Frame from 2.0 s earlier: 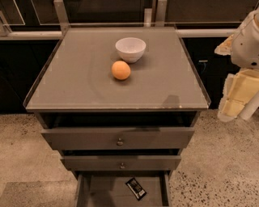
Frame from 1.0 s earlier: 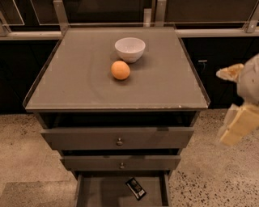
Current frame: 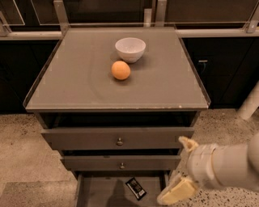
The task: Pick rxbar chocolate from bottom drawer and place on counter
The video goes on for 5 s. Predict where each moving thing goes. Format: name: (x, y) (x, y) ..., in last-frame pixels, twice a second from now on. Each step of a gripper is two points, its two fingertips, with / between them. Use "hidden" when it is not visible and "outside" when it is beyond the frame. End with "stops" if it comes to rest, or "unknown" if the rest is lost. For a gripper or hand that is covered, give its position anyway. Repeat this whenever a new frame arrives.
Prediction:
robot gripper: (180, 138)/(159, 201) (175, 151)/(154, 204) (170, 164)/(149, 205) (167, 184)/(146, 205) (166, 190)/(143, 205) (163, 194)/(138, 205) (164, 186)/(138, 205) (160, 177)/(134, 203) (161, 179)/(134, 203) (159, 180)/(131, 203) (156, 182)/(128, 203)

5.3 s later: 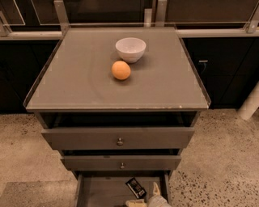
robot gripper: (155, 183)/(126, 203) (153, 180)/(126, 201) (151, 178)/(125, 199) (150, 176)/(124, 198) (150, 175)/(124, 197) (150, 174)/(125, 195) (147, 174)/(123, 194) (145, 175)/(120, 194) (143, 176)/(119, 196) (141, 178)/(120, 198) (139, 180)/(123, 195)

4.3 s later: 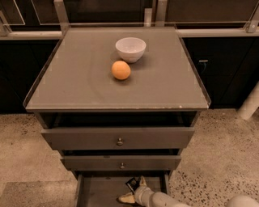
black chocolate rxbar: (136, 189) (135, 189) (135, 190) (133, 192) (132, 194) (133, 194) (137, 195) (144, 197) (153, 197) (164, 194) (178, 190)
robot gripper: (142, 177)/(119, 199) (140, 180)/(122, 196) (137, 182)/(126, 193) (133, 184)/(128, 190) (132, 186)/(129, 188) (133, 185)/(131, 187) (139, 187)/(137, 189) (147, 189)/(145, 191) (156, 191)/(154, 193) (168, 188)/(166, 190) (183, 184)/(181, 186)

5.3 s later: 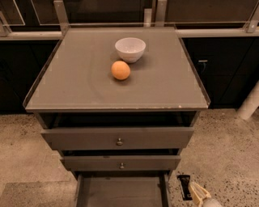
black chocolate rxbar: (186, 188) (186, 187) (189, 182) (190, 170) (189, 160) (191, 150) (198, 137) (194, 108) (189, 79) (183, 61) (172, 63)
robot gripper: (191, 182)/(189, 184) (191, 181)/(189, 183) (194, 176)/(191, 178) (195, 165)/(192, 167) (195, 155)/(192, 157) (197, 144)/(194, 147) (205, 131)/(202, 134) (200, 101)/(198, 104) (196, 71)/(193, 75) (188, 52)/(186, 56) (176, 55)/(174, 58)

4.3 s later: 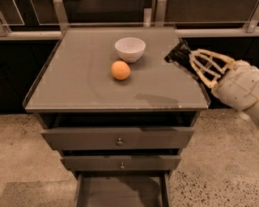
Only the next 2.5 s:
black chocolate rxbar: (187, 60) (175, 62) (164, 64) (157, 68) (157, 75) (157, 82)
robot gripper: (193, 52)/(190, 55) (180, 54)/(178, 57) (168, 56)/(166, 59) (162, 55)/(156, 64) (168, 47)/(153, 74) (175, 39)/(150, 84)

